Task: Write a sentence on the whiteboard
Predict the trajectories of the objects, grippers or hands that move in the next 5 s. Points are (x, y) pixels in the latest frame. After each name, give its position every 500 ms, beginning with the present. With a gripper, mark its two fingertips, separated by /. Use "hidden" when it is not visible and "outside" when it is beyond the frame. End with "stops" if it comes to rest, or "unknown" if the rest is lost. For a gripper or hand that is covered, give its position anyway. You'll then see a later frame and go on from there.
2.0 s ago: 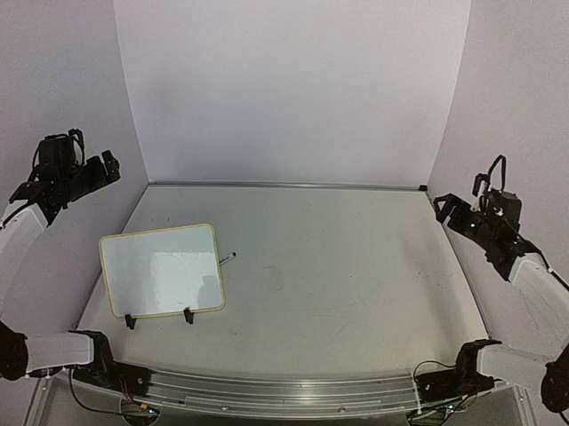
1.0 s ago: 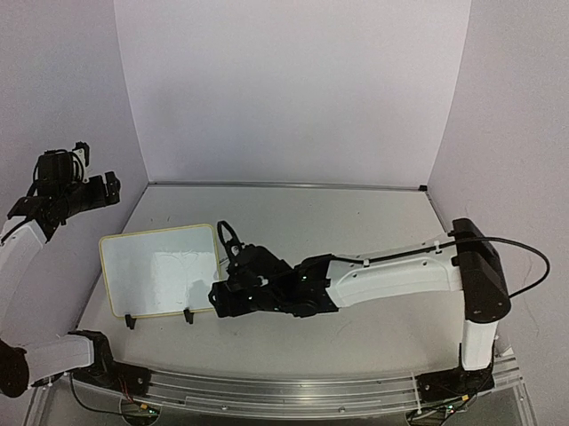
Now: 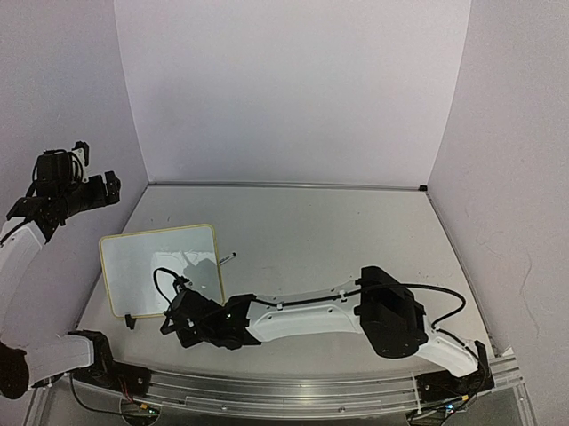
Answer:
yellow-framed whiteboard: (162, 271) (162, 271) (160, 274) (168, 273) (214, 264) (261, 256) (299, 248) (314, 247) stops
white marker: (216, 264) (216, 264) (216, 264) (216, 264) hidden hidden hidden (269, 243) stops
left gripper: (119, 183)/(119, 186) (119, 183)/(119, 186) (124, 183)/(124, 186) (124, 184)/(124, 187) (125, 184)/(125, 188) (125, 184)/(125, 188) (140, 189)/(141, 191) (166, 200)/(166, 203) (186, 206)/(185, 209) (204, 207)/(203, 210) (222, 207)/(221, 211)
right gripper: (166, 314)/(161, 331) (166, 318)/(160, 335) (162, 321)/(155, 337) (164, 327)/(158, 344) (195, 325)/(185, 340) (228, 321)/(213, 335) (256, 310)/(240, 326) (276, 311)/(260, 324) (288, 303)/(278, 313) (306, 289)/(300, 297) (323, 276)/(322, 281)

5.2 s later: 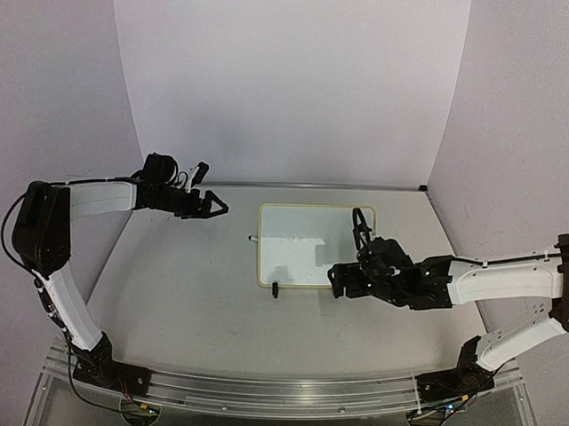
white marker: (269, 243) (269, 243) (269, 243) (269, 244) (269, 248) (264, 252) (239, 243) (226, 236) (240, 245) (247, 255) (249, 257)
black marker cap: hidden hidden hidden hidden hidden hidden hidden (241, 219) (259, 228) (267, 239) (267, 241)
left gripper: (228, 208)/(227, 211) (254, 219)/(253, 222) (264, 233)/(262, 238) (264, 241)/(260, 247) (260, 251)/(258, 256) (252, 255)/(251, 259) (228, 252)/(227, 256) (214, 249)/(213, 254) (222, 260)/(221, 264) (229, 268)/(228, 273) (235, 270)/(235, 275)
right gripper: (329, 272)/(329, 276) (349, 254)/(349, 258) (347, 258)/(347, 262) (347, 261)/(347, 264) (349, 260)/(349, 264) (355, 255)/(355, 258) (342, 240)/(343, 244) (316, 230)/(317, 234) (278, 231)/(284, 239) (261, 233)/(272, 243) (258, 234)/(268, 243)

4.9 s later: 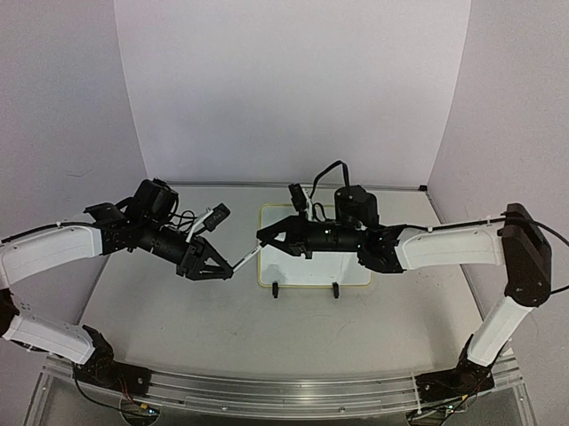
white marker: (249, 256) (249, 259) (248, 269) (251, 271) (237, 254) (223, 234) (224, 227) (225, 219) (229, 217) stops
black marker cap: (267, 241) (268, 241) (268, 248) (320, 211) (360, 246) (397, 290) (388, 294) (383, 288) stops
left gripper: (232, 271)/(231, 275) (252, 264)/(258, 278) (256, 265)/(260, 273) (254, 269)/(258, 280) (243, 253)/(246, 260) (231, 233)/(234, 238) (232, 225)/(234, 230) (234, 215)/(236, 221) (237, 214)/(239, 219) stops
right gripper: (258, 234)/(268, 242) (259, 235)/(269, 244) (258, 241)/(269, 248) (312, 203)/(321, 212) (353, 240)/(363, 247) (389, 286)/(401, 290) (377, 272)/(386, 276) (348, 244)/(349, 248) (239, 257)/(240, 262) (226, 252)/(233, 253) (223, 248)/(234, 247)

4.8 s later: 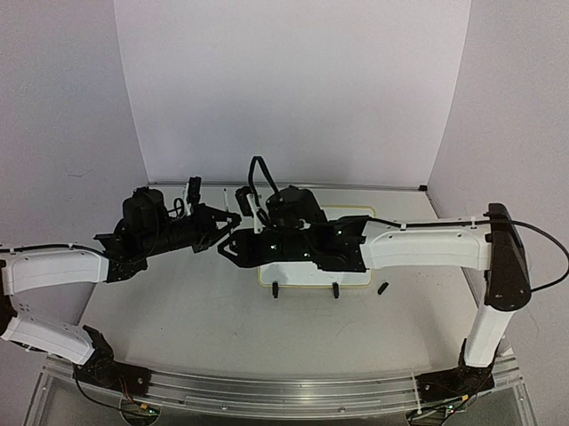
white marker: (229, 219) (233, 220) (238, 216) (237, 227) (240, 233) (231, 222) (227, 215) (226, 213) (225, 211) (226, 214) (268, 204)
left gripper: (238, 216)/(240, 220) (239, 209)/(231, 224) (236, 205)/(229, 220) (235, 208)/(229, 218) (230, 205)/(225, 213) (219, 197)/(215, 205) (213, 191)/(209, 200) (212, 191)/(209, 200) (212, 190)/(208, 199) (212, 193)/(210, 204) (224, 207)/(215, 226)
right gripper: (218, 248)/(229, 248) (231, 247)/(241, 246) (239, 244)/(249, 243) (241, 254)/(251, 250) (245, 256)/(255, 251) (226, 230)/(232, 227) (214, 208)/(220, 208) (211, 206)/(217, 205) (213, 207)/(219, 205) (215, 210)/(221, 208) (261, 204)/(266, 201)

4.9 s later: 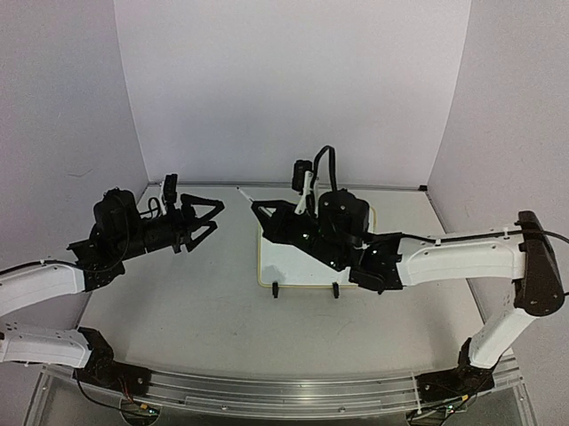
white marker: (259, 206) (328, 191) (330, 212) (318, 228) (301, 239) (296, 232) (295, 230) (295, 230) (287, 233) (285, 237) (288, 246)
left gripper: (223, 206)/(216, 225) (226, 217)/(210, 229) (241, 206)/(236, 211) (256, 210)/(257, 215) (263, 219)/(265, 224) stops
right gripper: (252, 206)/(257, 203) (321, 193)/(325, 188) (323, 214)/(326, 209) (311, 228)/(314, 225) (294, 241)/(298, 236) (288, 233)/(293, 229) (287, 230)/(292, 227) (287, 229)/(292, 225) (278, 232)/(282, 228) (276, 236)/(281, 232) (278, 245)/(283, 241)

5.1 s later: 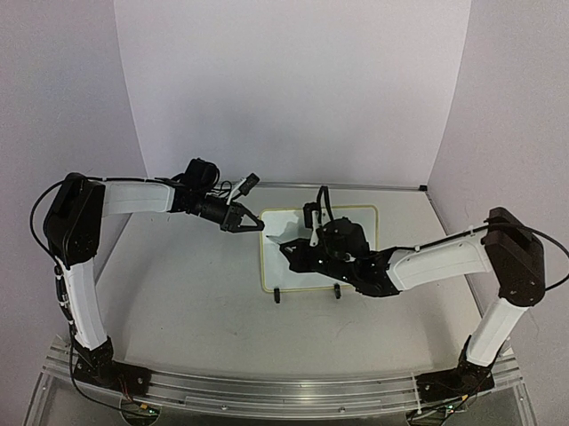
white marker: (289, 248) (294, 246) (300, 237) (299, 232) (296, 232) (288, 234) (287, 241) (289, 247) (296, 248) (304, 245) (302, 245)
right gripper: (279, 248)/(284, 244) (286, 245)/(289, 241) (292, 237)/(295, 234) (290, 232)/(295, 229) (288, 232)/(292, 227) (280, 233)/(284, 230) (278, 241)/(282, 237) (279, 247)/(283, 243) (287, 247)/(291, 243) (295, 244)/(299, 241) (294, 244)/(298, 241)

